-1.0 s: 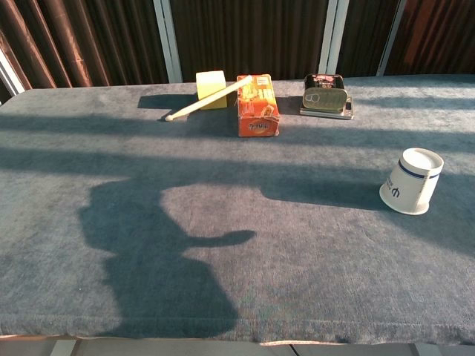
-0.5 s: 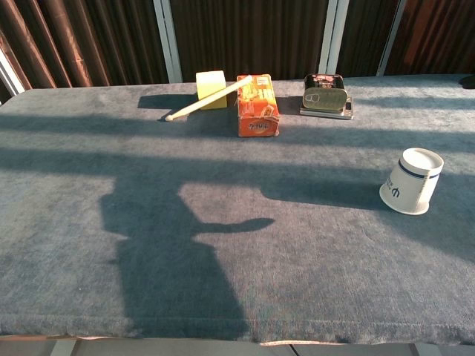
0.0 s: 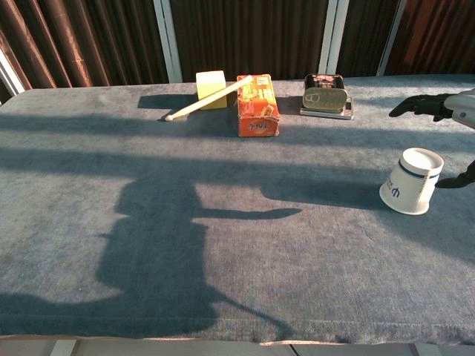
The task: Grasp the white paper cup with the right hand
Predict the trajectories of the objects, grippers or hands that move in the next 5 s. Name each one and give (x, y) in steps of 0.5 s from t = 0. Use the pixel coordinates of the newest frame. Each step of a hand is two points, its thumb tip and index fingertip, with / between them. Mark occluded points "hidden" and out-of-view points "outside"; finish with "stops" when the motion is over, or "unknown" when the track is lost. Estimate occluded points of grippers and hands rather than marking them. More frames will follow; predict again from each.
white paper cup: (411, 182) (411, 182) (411, 184) (382, 185) (363, 197) (366, 197) (366, 197) (368, 199) (361, 197) (362, 205) (372, 208)
right robot hand: (436, 185)/(390, 115) (413, 195)/(377, 148) (402, 192)/(394, 167) (379, 187)/(371, 162) (366, 196)/(346, 168) (377, 201)/(343, 153) (389, 215)/(339, 159) (378, 225)/(339, 184) (358, 222)/(330, 181) (362, 231)/(326, 195) (380, 235)/(329, 178)

